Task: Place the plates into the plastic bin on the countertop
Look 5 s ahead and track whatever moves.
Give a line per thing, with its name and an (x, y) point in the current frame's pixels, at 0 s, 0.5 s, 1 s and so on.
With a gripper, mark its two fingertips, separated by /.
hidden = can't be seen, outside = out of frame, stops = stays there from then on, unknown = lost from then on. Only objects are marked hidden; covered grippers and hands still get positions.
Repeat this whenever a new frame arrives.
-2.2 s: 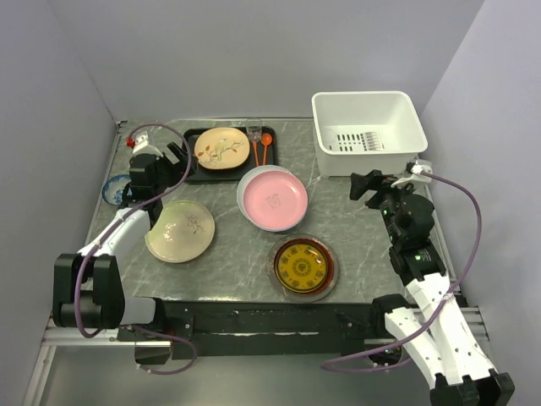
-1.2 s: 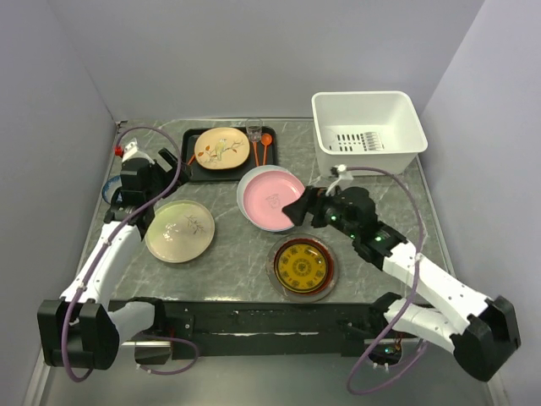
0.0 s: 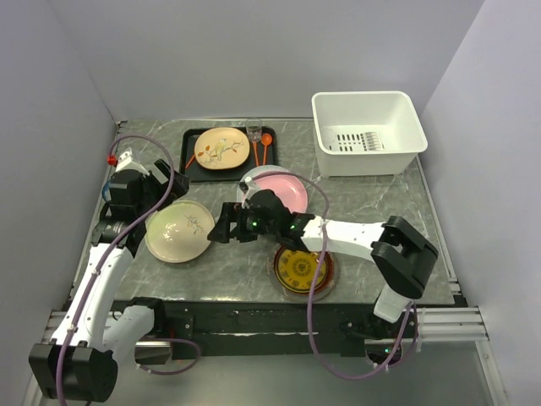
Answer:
cream and green plate: (179, 231) (179, 231) (179, 231) (179, 231) (179, 231) (178, 231) (176, 233) (179, 233) (183, 233) (189, 230) (196, 225)
robot's right gripper: (209, 237)/(228, 236) (203, 247)/(221, 249) (198, 247)/(214, 250) (198, 244)/(212, 248) (198, 243)/(208, 247) (200, 244)/(204, 245) (200, 244)/(202, 245) (203, 245)/(205, 246) (205, 243)/(208, 244) (211, 238)/(214, 239) (220, 237)/(222, 238)

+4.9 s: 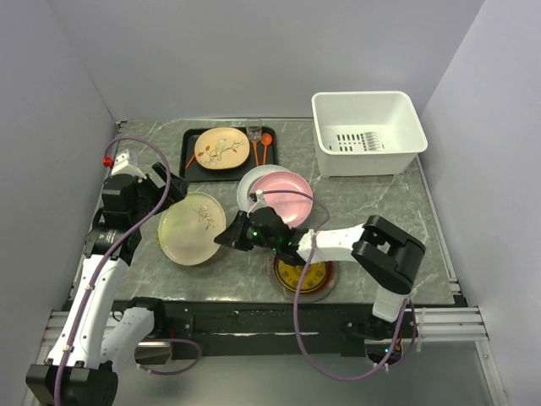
cream and green plate: (192, 228) (212, 215) (250, 202) (289, 189) (299, 172) (299, 171) (305, 152) (320, 134) (333, 125) (345, 120) (359, 113)
robot's left gripper: (162, 194)/(187, 181) (163, 194)/(187, 181) (174, 192)/(196, 179) (184, 195)/(203, 183) (185, 195)/(204, 182) (182, 198)/(202, 186) (183, 199)/(203, 187) stops
robot's right gripper: (216, 238)/(218, 239) (236, 228)/(238, 228) (271, 218)/(274, 219) (308, 212)/(311, 213) (316, 190)/(318, 191) (319, 188)/(321, 189) (325, 169)/(328, 171) (337, 150)/(339, 152) (349, 142)/(351, 144) (360, 136)/(362, 139) (372, 130)/(373, 132)

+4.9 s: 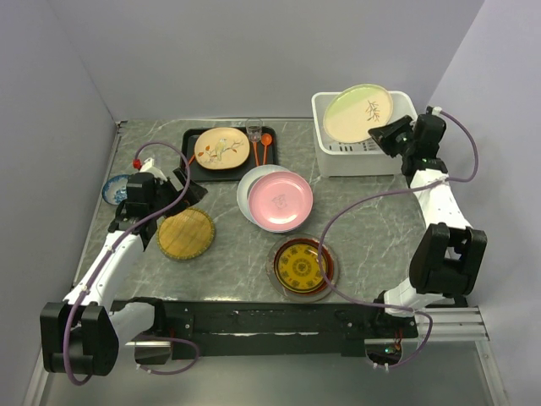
cream and green plate: (358, 113) (363, 106) (363, 110) (363, 111) (361, 114) (358, 117) (356, 120) (354, 122) (352, 128) (346, 132) (344, 135)

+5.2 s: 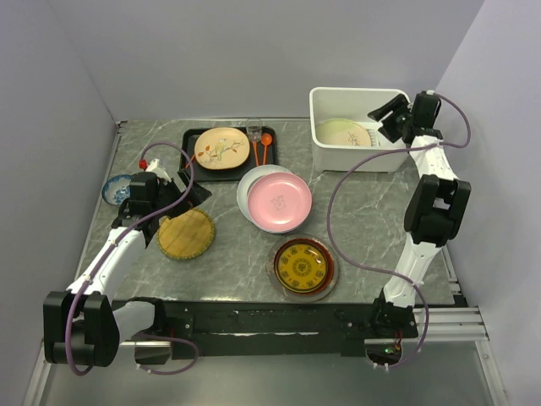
robot's left gripper: (189, 204)/(210, 193) (189, 204)/(210, 193) (188, 203)/(209, 192) (188, 203)/(208, 192) (188, 201)/(208, 190) (188, 202)/(208, 190) (181, 200)/(203, 188) (174, 199)/(197, 188) (170, 203)/(194, 191) stops
robot's right gripper: (368, 114)/(378, 129) (349, 94)/(363, 108) (316, 124)/(332, 135) (303, 152)/(320, 160) (292, 185)/(310, 190) (280, 199)/(297, 202) (249, 210)/(267, 210) (220, 225)/(238, 224) (209, 236)/(226, 234) (205, 238)/(222, 239) (202, 238)/(218, 239)

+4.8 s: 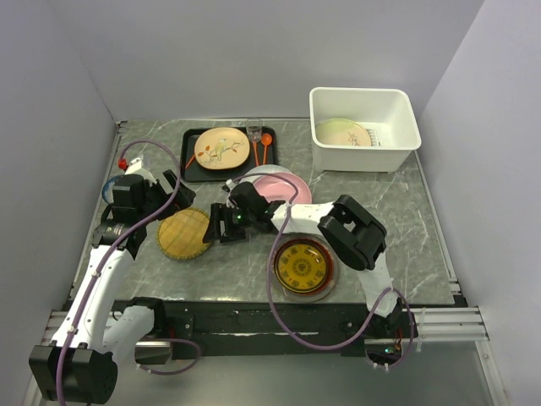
woven bamboo plate: (185, 233) (185, 233) (185, 233) (181, 235) (179, 235) (186, 235) (195, 231) (207, 222) (232, 210) (254, 198) (261, 190)
robot's left gripper: (169, 204)/(193, 193) (168, 204)/(193, 192) (168, 203)/(193, 192) (167, 203)/(191, 191) (167, 203)/(191, 191) (167, 202)/(191, 190) (167, 198)/(191, 186) (173, 194)/(196, 181) (175, 190)/(197, 178) (175, 193)/(197, 180) (175, 196)/(197, 184)
robot's right gripper: (204, 241)/(220, 241) (202, 236)/(218, 237) (201, 234)/(214, 235) (202, 233)/(202, 233) (203, 234)/(203, 234) (209, 234)/(209, 234) (217, 231)/(217, 231) (231, 223)/(231, 223) (257, 223)/(257, 223) (277, 205)/(277, 205) (283, 197)/(283, 197)

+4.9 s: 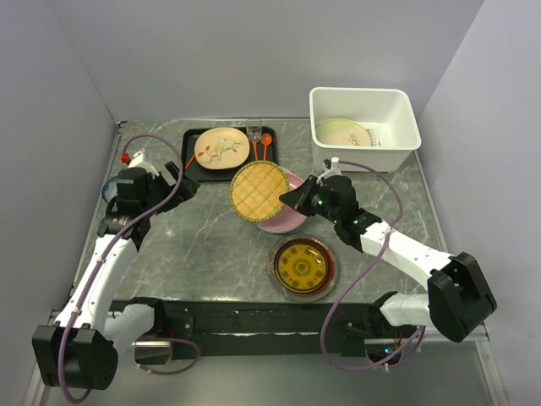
woven bamboo plate: (260, 191) (271, 183) (285, 172) (301, 153) (323, 130) (336, 122) (342, 117) (350, 118) (353, 111) (353, 110) (353, 114)
robot's left gripper: (175, 197)/(197, 184) (179, 197)/(201, 185) (182, 197)/(204, 186) (183, 202)/(204, 190) (184, 202)/(205, 190) (184, 201)/(206, 190) (186, 203)/(207, 192) stops
robot's right gripper: (282, 197)/(282, 197) (293, 190)/(293, 190) (306, 182)/(306, 182) (322, 165)/(322, 165) (342, 140)/(342, 140) (353, 138)/(353, 138) (360, 128)/(360, 128) (366, 131)/(366, 131) (371, 118)/(371, 118) stops

